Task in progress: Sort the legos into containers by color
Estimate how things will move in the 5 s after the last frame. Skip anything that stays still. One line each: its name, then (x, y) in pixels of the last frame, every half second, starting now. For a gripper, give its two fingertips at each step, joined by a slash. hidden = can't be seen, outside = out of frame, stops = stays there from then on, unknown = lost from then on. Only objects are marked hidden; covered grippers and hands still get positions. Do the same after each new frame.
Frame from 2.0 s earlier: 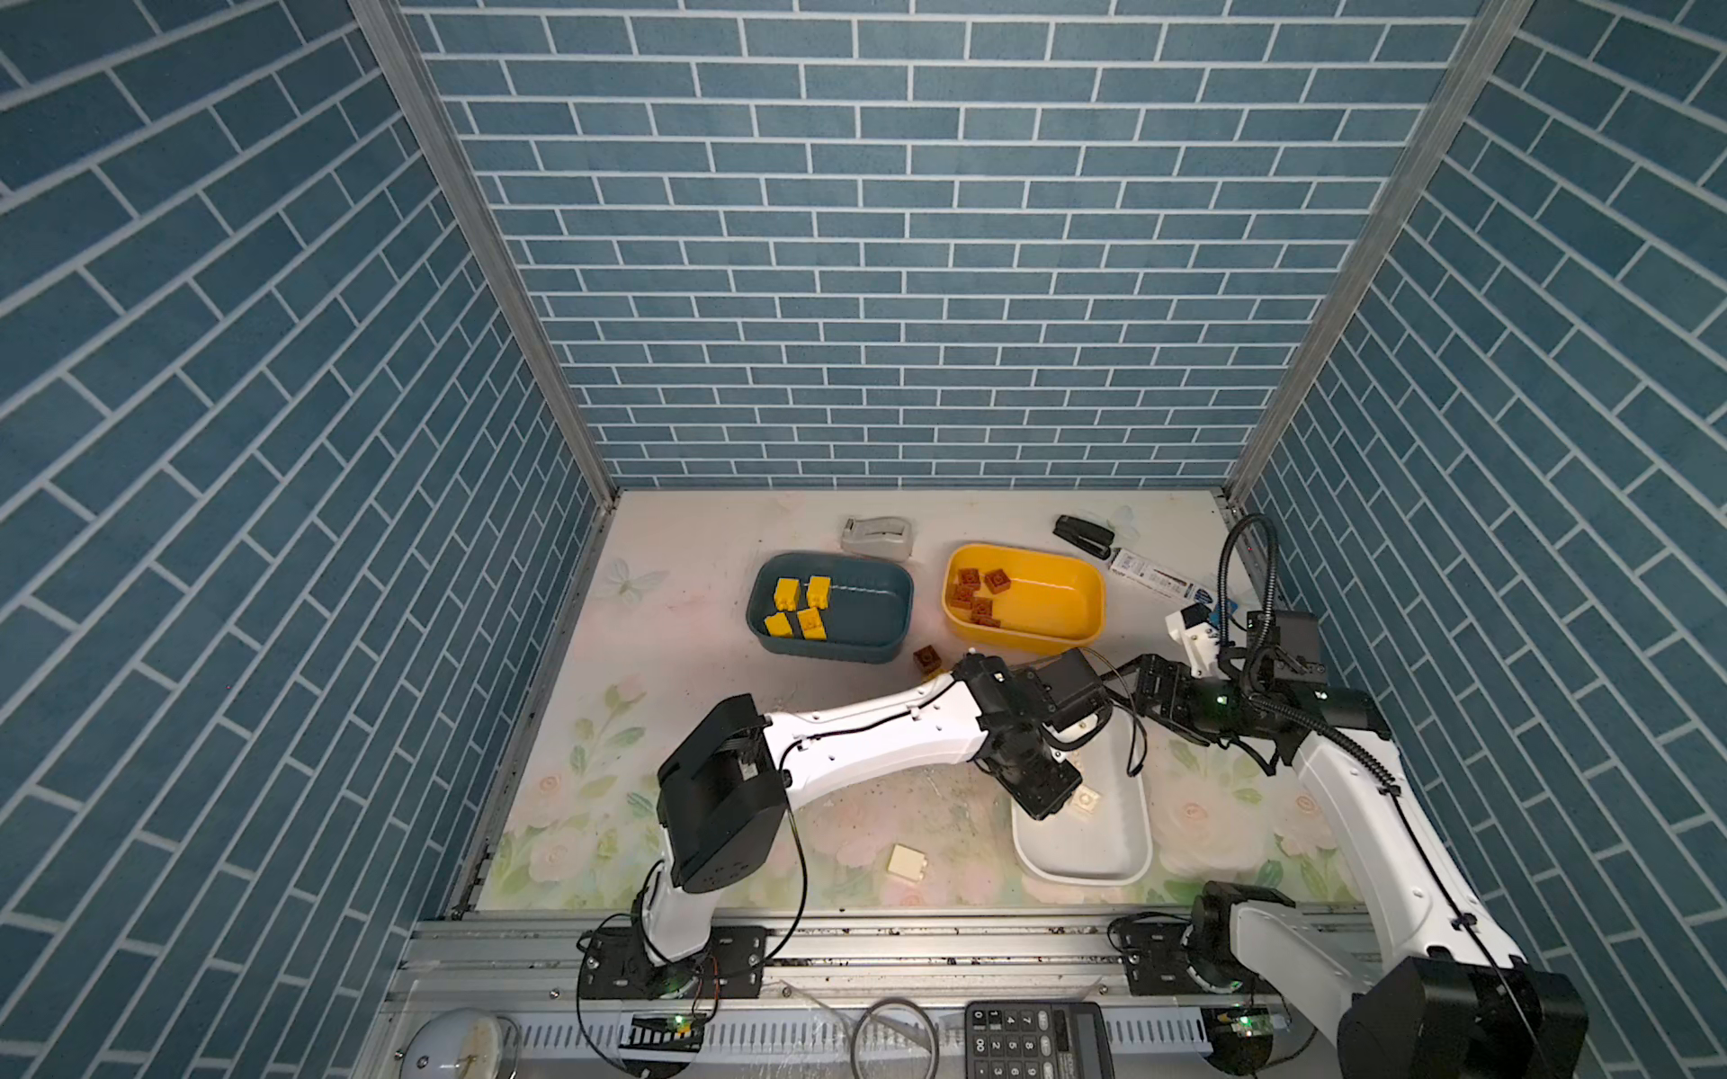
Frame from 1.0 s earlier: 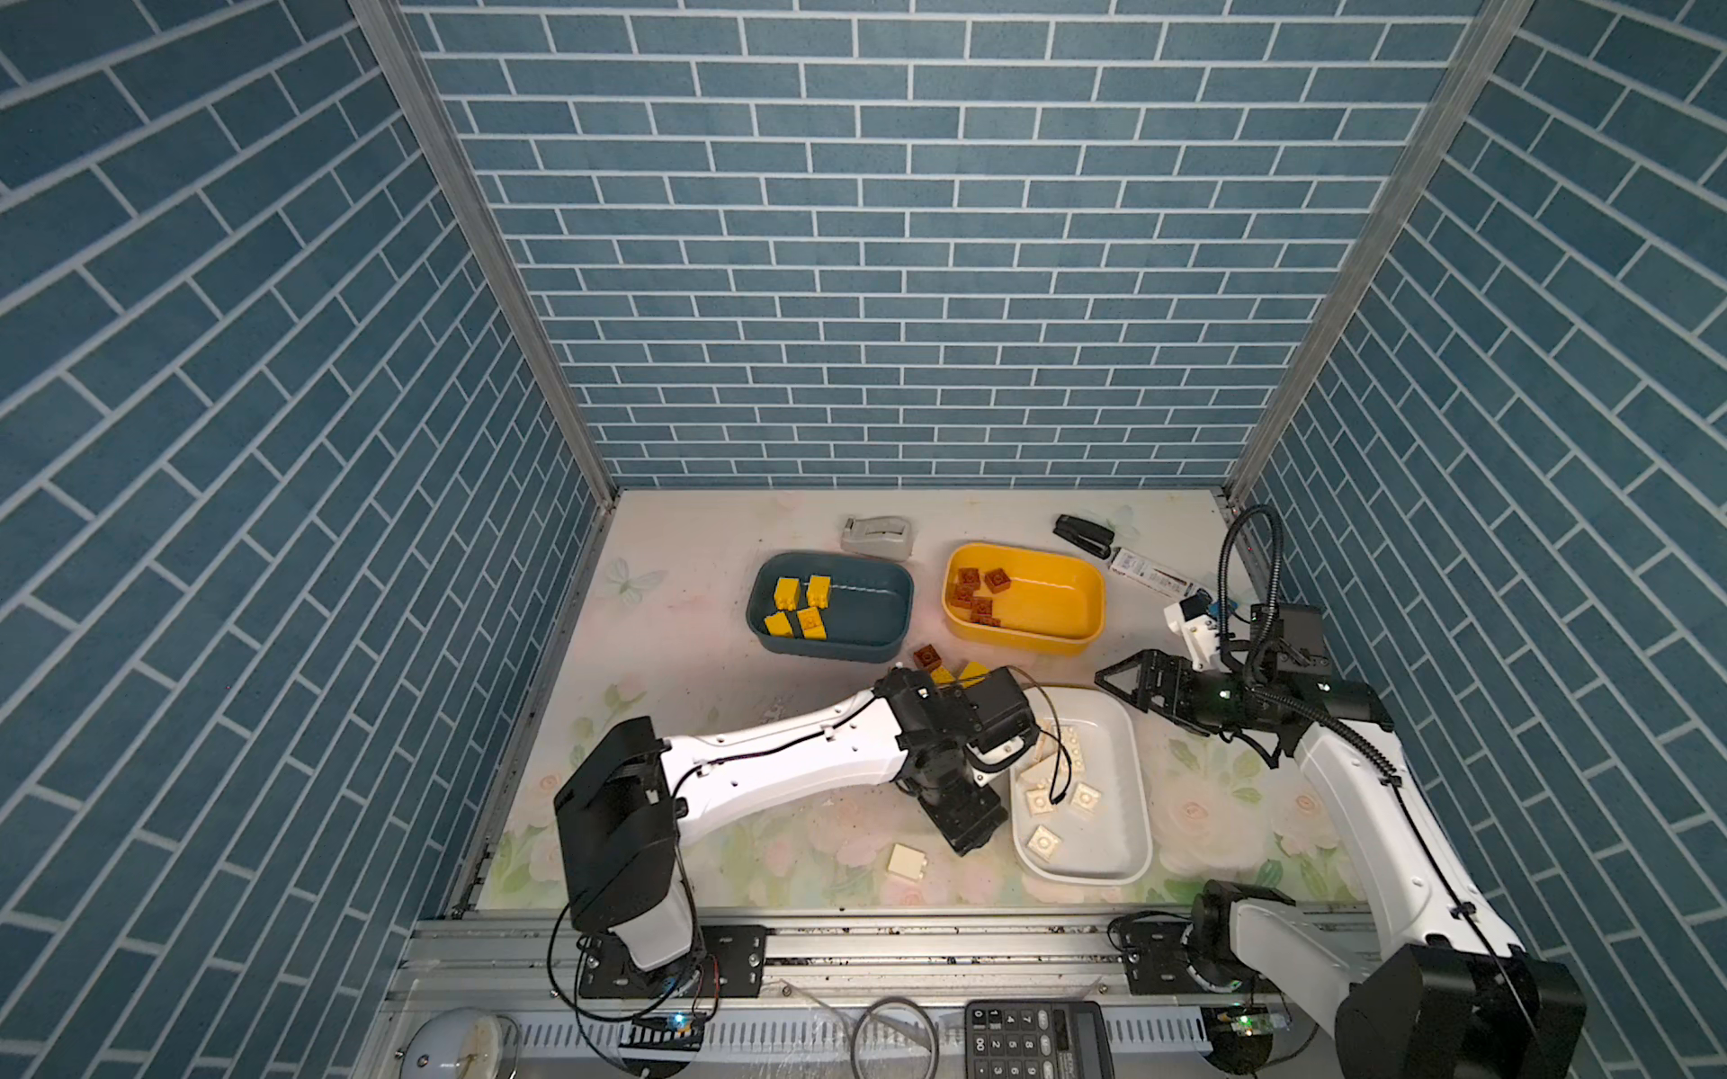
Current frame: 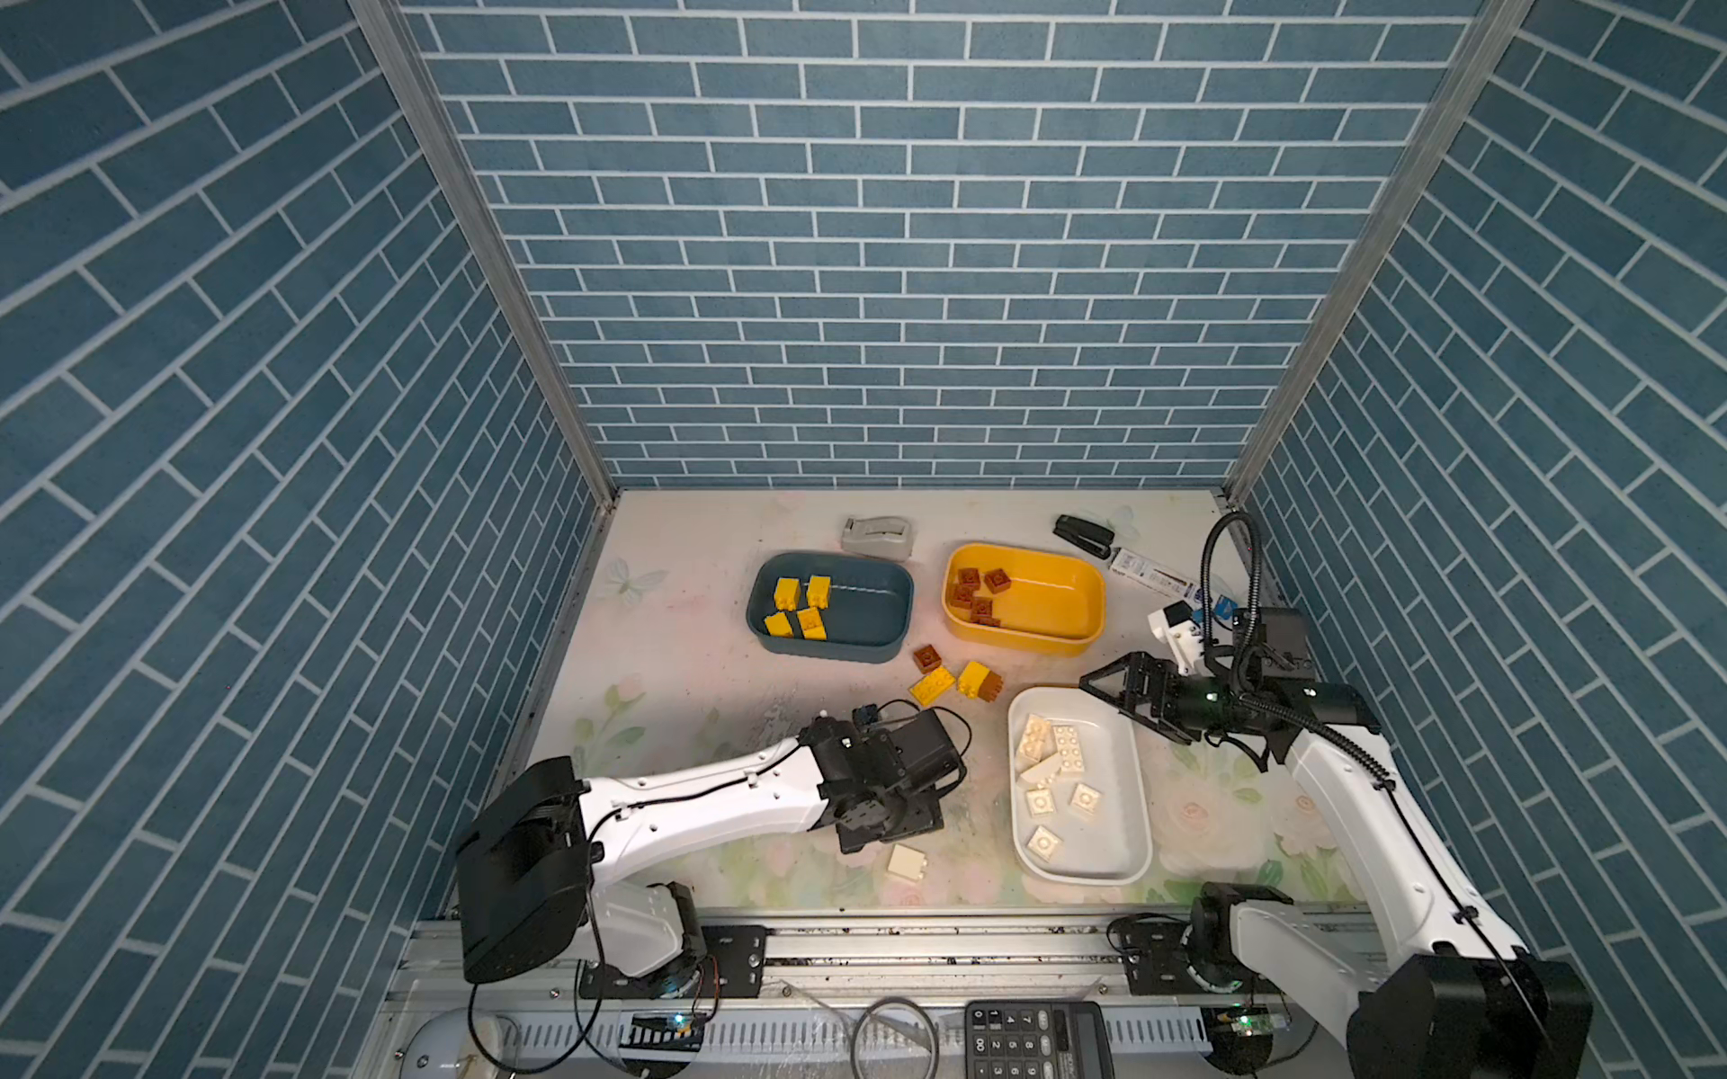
white lego brick: (907, 863) (907, 863) hidden hidden hidden hidden hidden (1071, 817) stops
robot's left gripper: (873, 830)/(928, 815) (885, 861)/(923, 821) (890, 877)/(919, 840) (900, 878)/(915, 859) (910, 815)/(930, 801) (1018, 766)/(1041, 768) (1058, 780)/(1082, 788) (1014, 743)/(1063, 761) (927, 690)/(975, 695) (915, 667)/(957, 658) (913, 662)/(945, 653)
robot's right gripper: (1082, 682)/(1118, 704) (1079, 677)/(1114, 699) (1077, 679)/(1112, 702) (1076, 684)/(1111, 708) (1077, 679)/(1113, 704) (1100, 690)/(1149, 720) (1112, 703)/(1168, 733) (1112, 686)/(1169, 714) (1091, 657)/(1142, 681) (1074, 648)/(1120, 668) (1070, 648)/(1114, 668)

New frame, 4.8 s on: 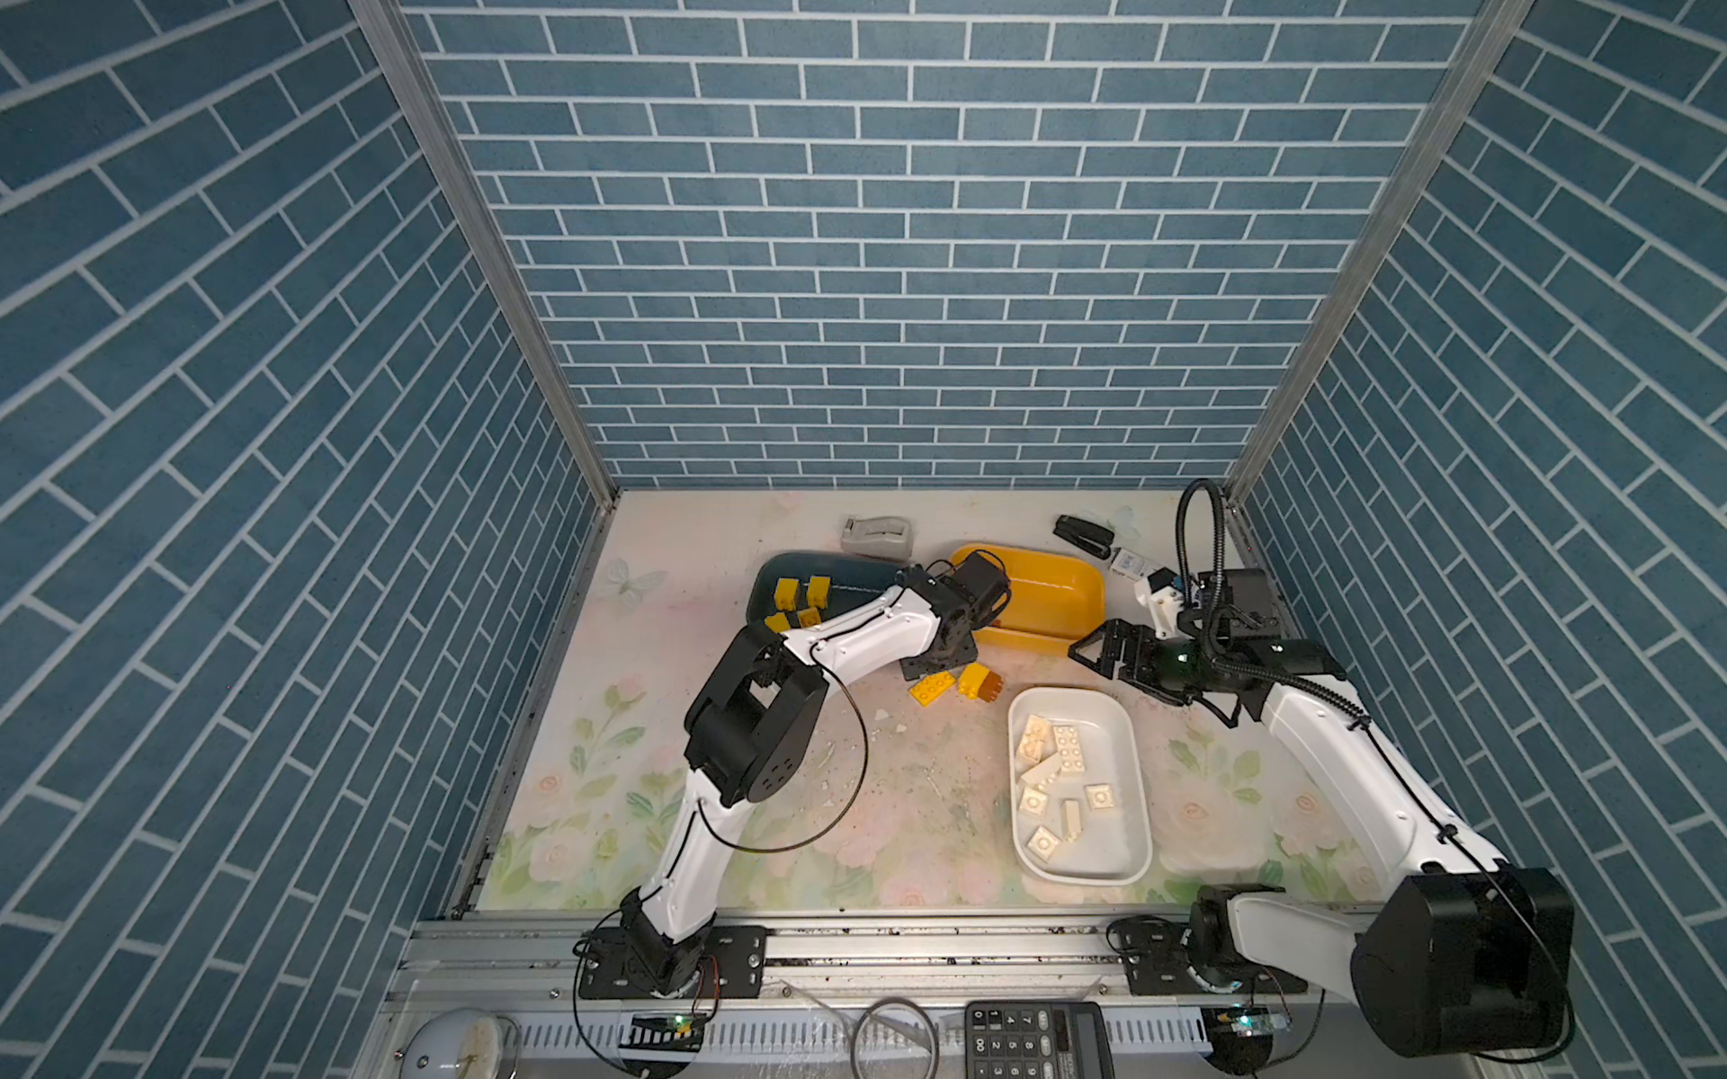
long yellow lego: (931, 685) (931, 685) (931, 685) (931, 685) (931, 685) (931, 685) (931, 685) hidden hidden hidden (831, 607)
robot's left gripper: (914, 662)/(948, 652) (915, 664)/(940, 657) (921, 662)/(940, 659) (969, 611)/(990, 612) (1016, 607)/(1036, 611) (985, 613)/(1031, 630) (918, 672)/(955, 702) (913, 687)/(942, 715) (928, 685)/(941, 698) (913, 666)/(929, 678) (841, 594)/(860, 598)
robot's right gripper: (1071, 648)/(1116, 669) (1069, 648)/(1113, 669) (1069, 650)/(1113, 670) (1072, 638)/(1116, 658) (1088, 615)/(1132, 636) (1089, 618)/(1132, 640) (1088, 632)/(1129, 653) stops

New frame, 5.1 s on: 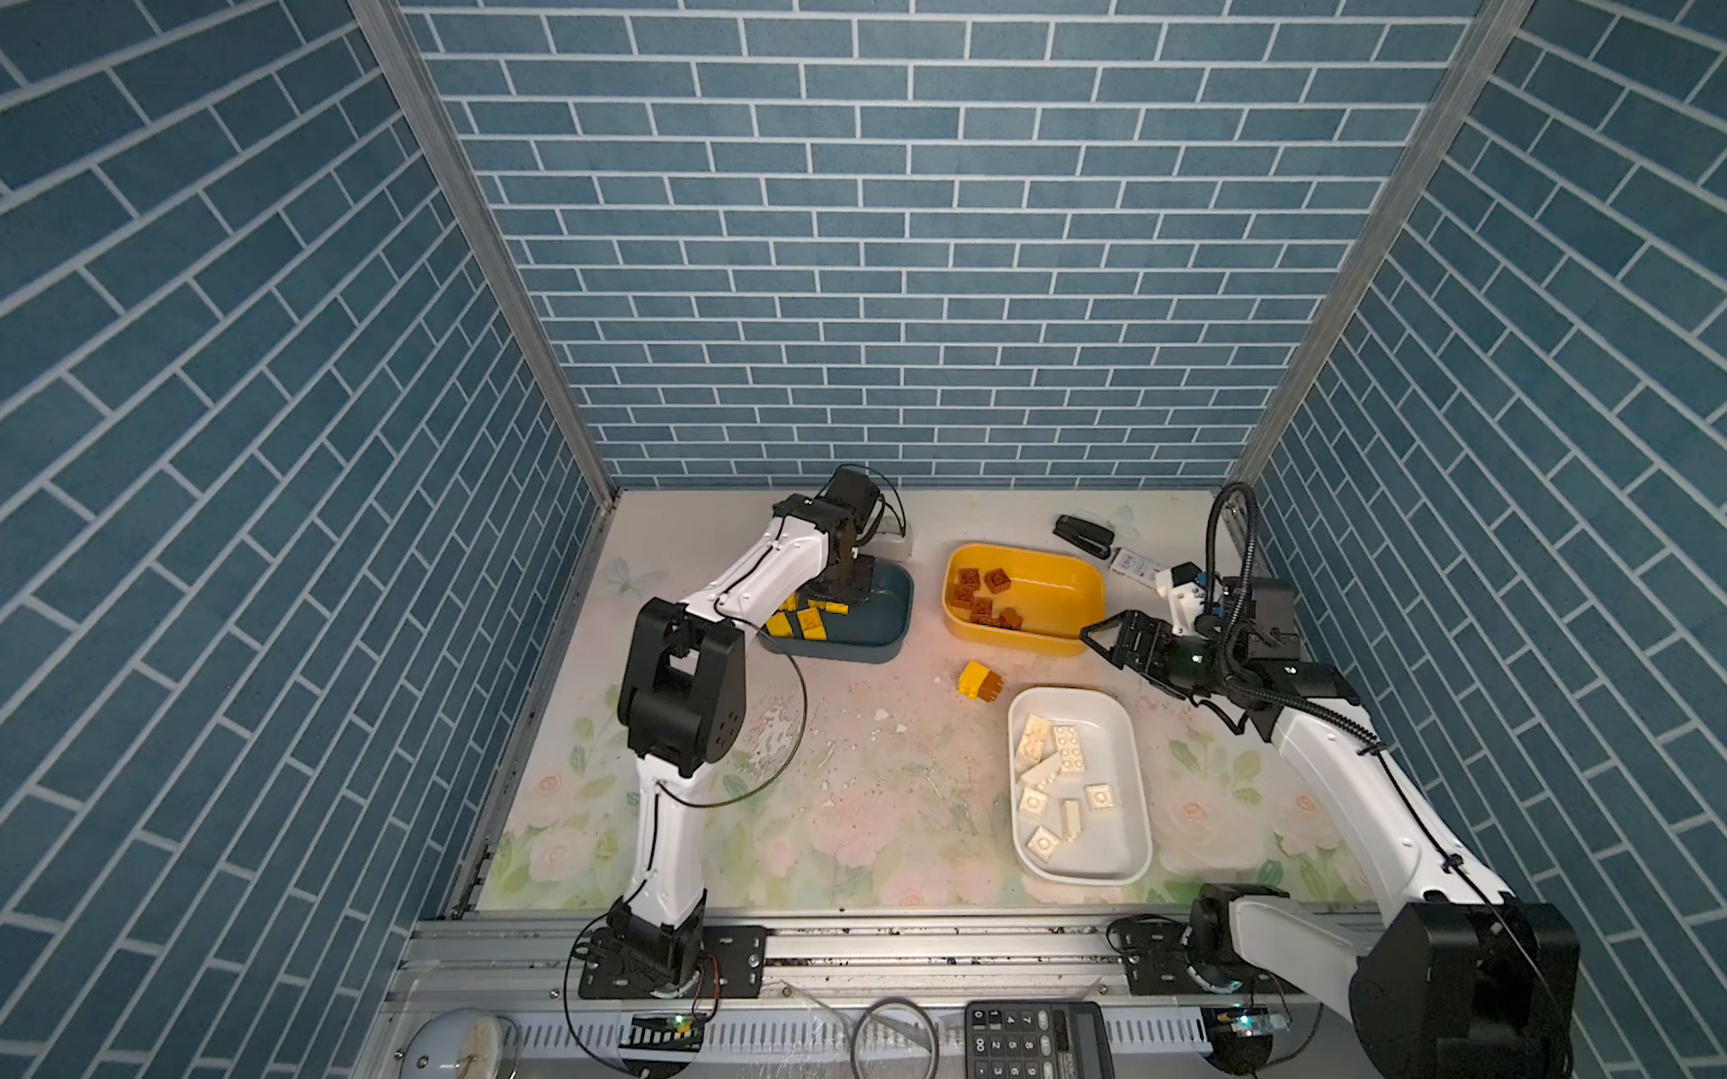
yellow lego brick: (971, 677) (971, 677) (971, 677) hidden hidden hidden hidden hidden hidden (861, 602) (874, 599)
robot's left gripper: (833, 594)/(852, 597) (827, 600)/(861, 601) (910, 629)/(954, 638) (934, 687)/(969, 702) (946, 681)/(980, 696) (950, 676)/(977, 688) (952, 680)/(970, 689) (893, 617)/(914, 625) (837, 595)/(856, 599) (845, 591)/(868, 594) (845, 588)/(883, 591)
robot's right gripper: (1083, 631)/(1123, 654) (1082, 630)/(1121, 652) (1078, 620)/(1116, 644) (1075, 619)/(1115, 641) (1075, 619)/(1116, 642) (1075, 620)/(1116, 643) (1075, 620)/(1116, 643) (1072, 615)/(1111, 638) (1049, 615)/(1090, 636) stops

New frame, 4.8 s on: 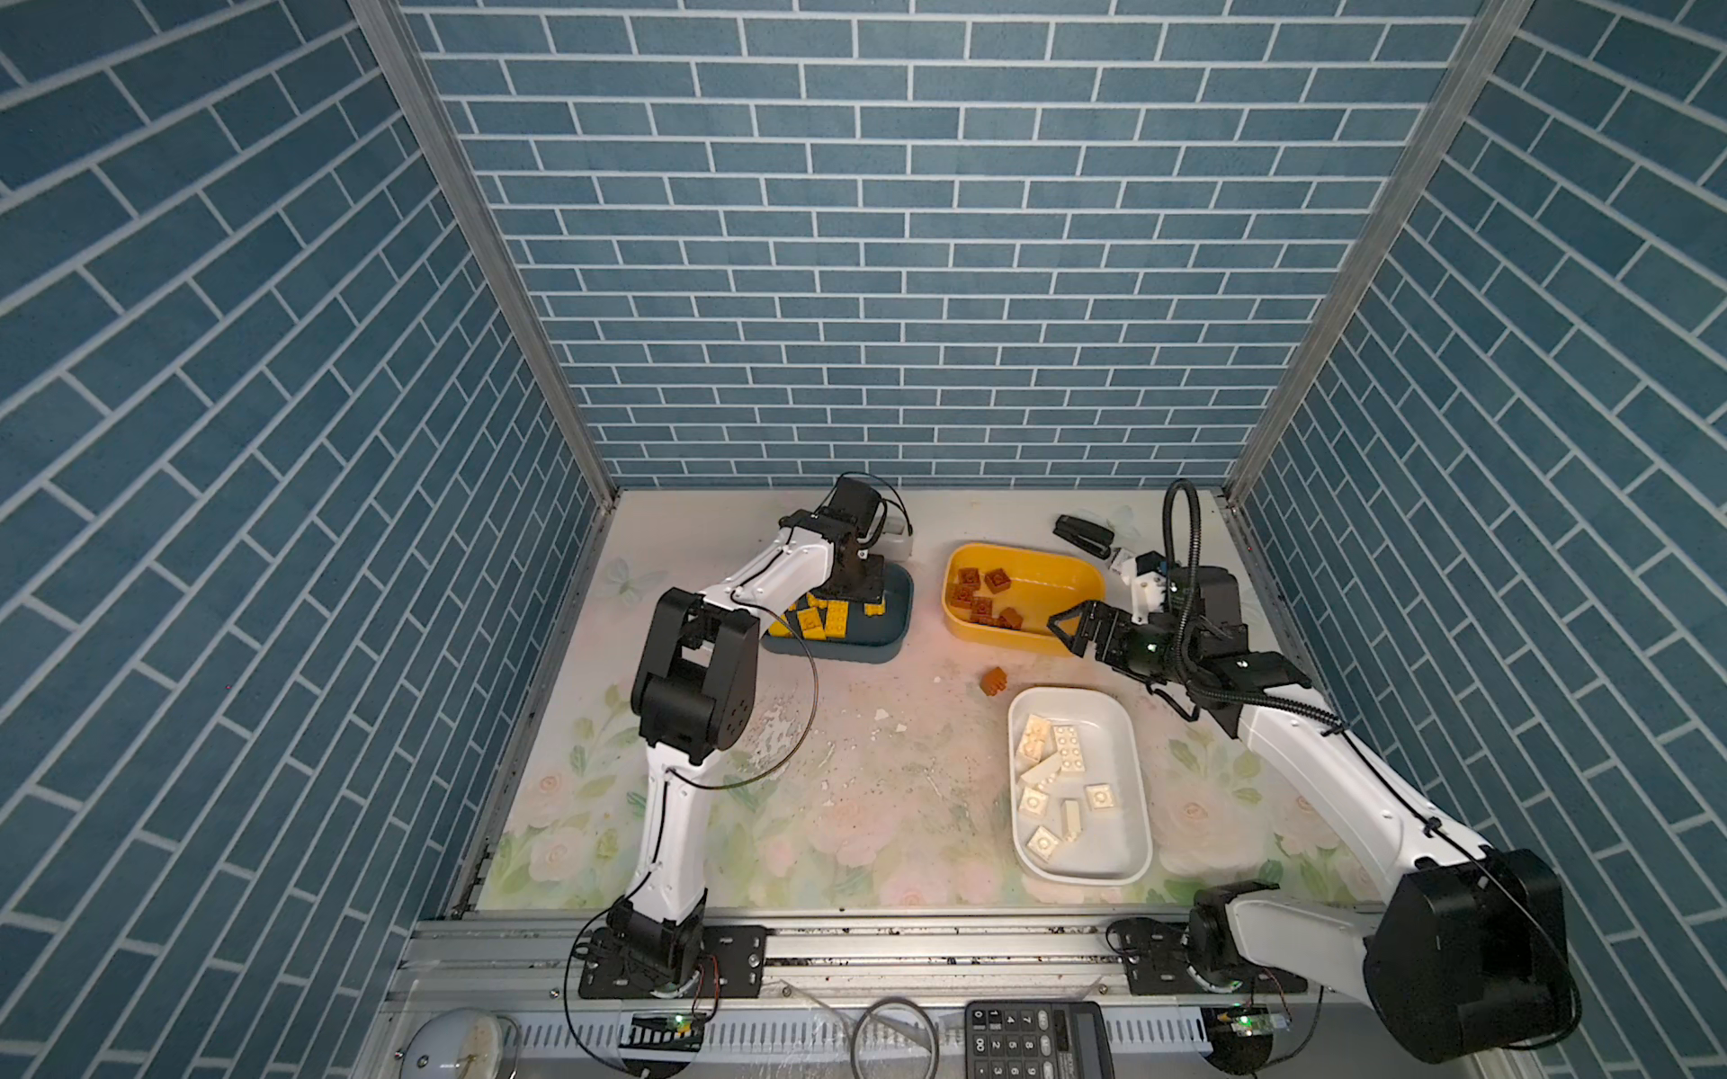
robot's left gripper: (843, 589)/(876, 591) (894, 597)/(937, 607) (960, 660)/(992, 682) (982, 679)/(1004, 698) (984, 684)/(990, 689) (996, 643)/(1019, 661) (933, 644)/(984, 666) (892, 643)/(944, 654) (864, 644)/(917, 650) (858, 656)/(911, 662) (853, 666)/(907, 671)
robot's right gripper: (1051, 619)/(1094, 640) (1044, 612)/(1087, 634) (1050, 600)/(1093, 621) (1069, 608)/(1113, 630) (1074, 613)/(1118, 636) (1073, 613)/(1117, 635) (1058, 634)/(1106, 653) (1039, 640)/(1093, 661) (1017, 665)/(1072, 681) (1008, 670)/(1064, 684) (984, 667)/(1036, 680)

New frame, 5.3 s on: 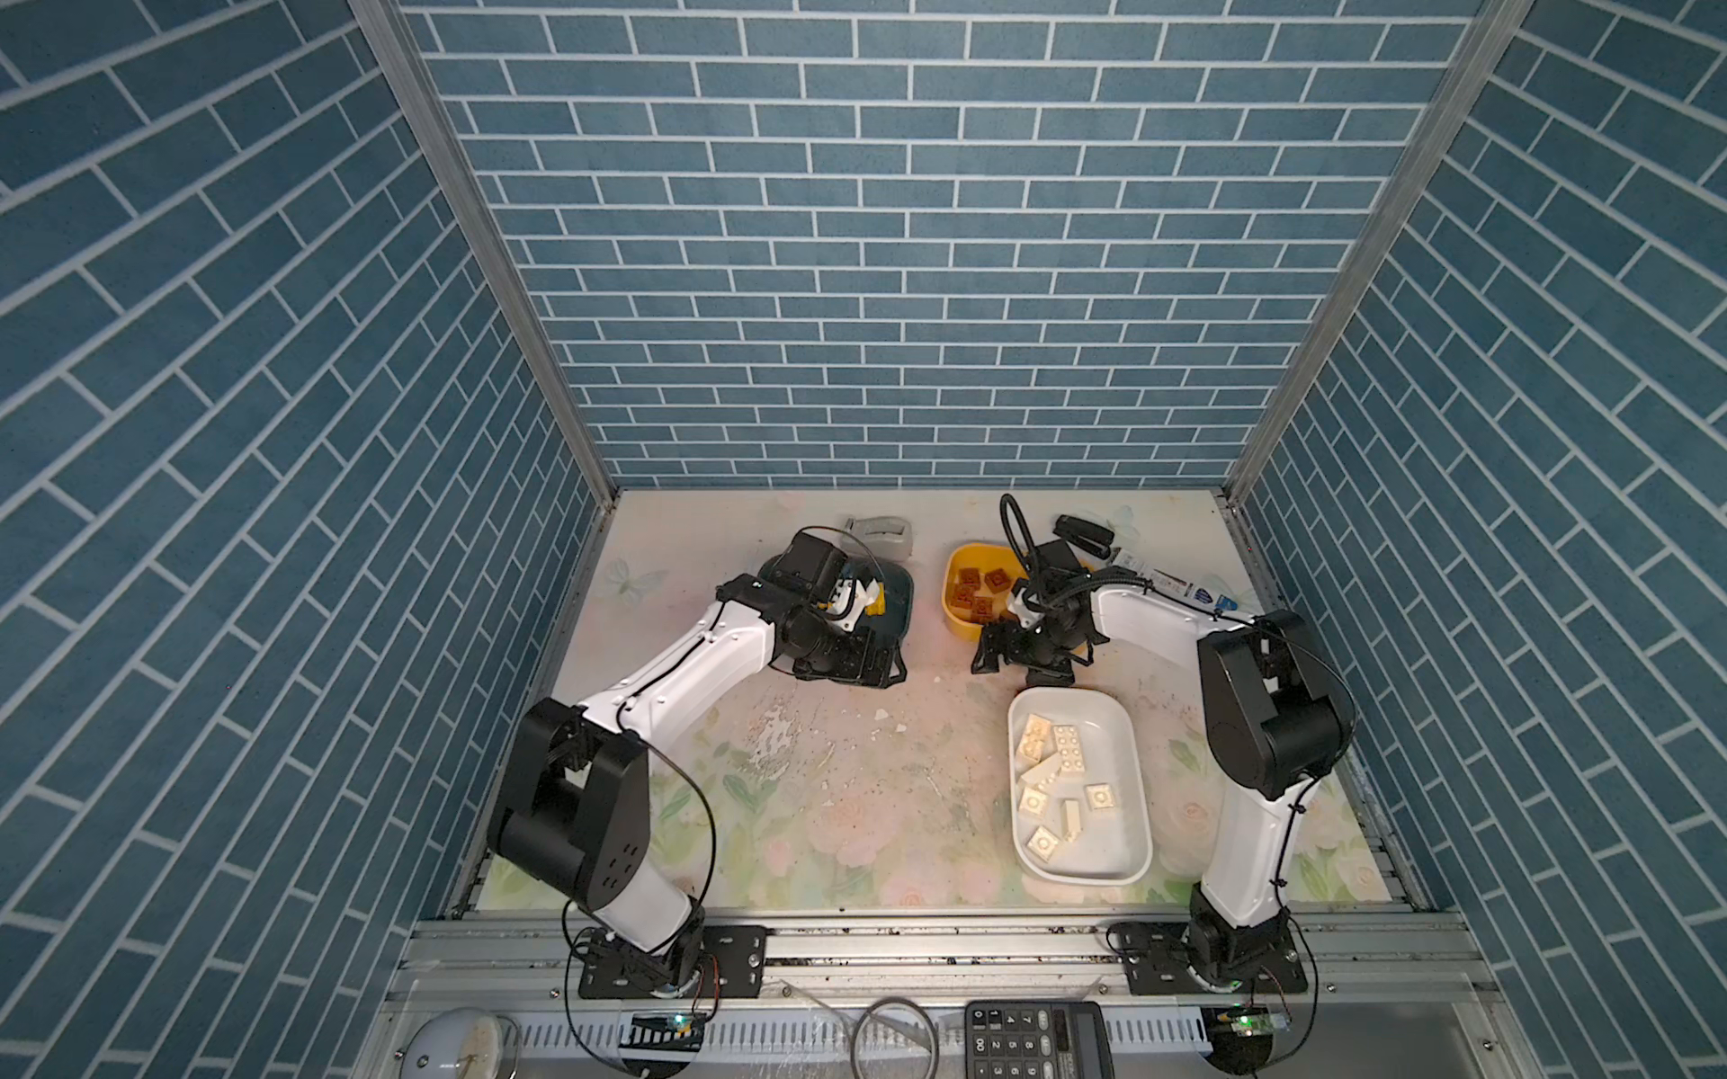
orange-brown rounded lego: hidden hidden hidden hidden hidden hidden (1020, 682) (1040, 607) (1030, 595) (1011, 599) (1009, 599)
robot's left gripper: (849, 671)/(904, 676) (844, 661)/(899, 662) (836, 659)/(891, 657) (829, 659)/(885, 656) (823, 666)/(879, 664) (822, 666)/(879, 664) (822, 666)/(879, 664) (831, 651)/(887, 648) (831, 628)/(883, 621) (763, 626)/(818, 618) (666, 667)/(729, 659)
robot's right gripper: (972, 665)/(1022, 679) (963, 659)/(1008, 675) (977, 660)/(1027, 670) (990, 694)/(1035, 697) (997, 698)/(1028, 693) (1006, 702)/(1024, 698) (999, 683)/(1017, 679) (1024, 596)/(1042, 597) (1013, 580)/(1049, 585) (1088, 604)/(1147, 616) (1162, 656)/(1228, 674)

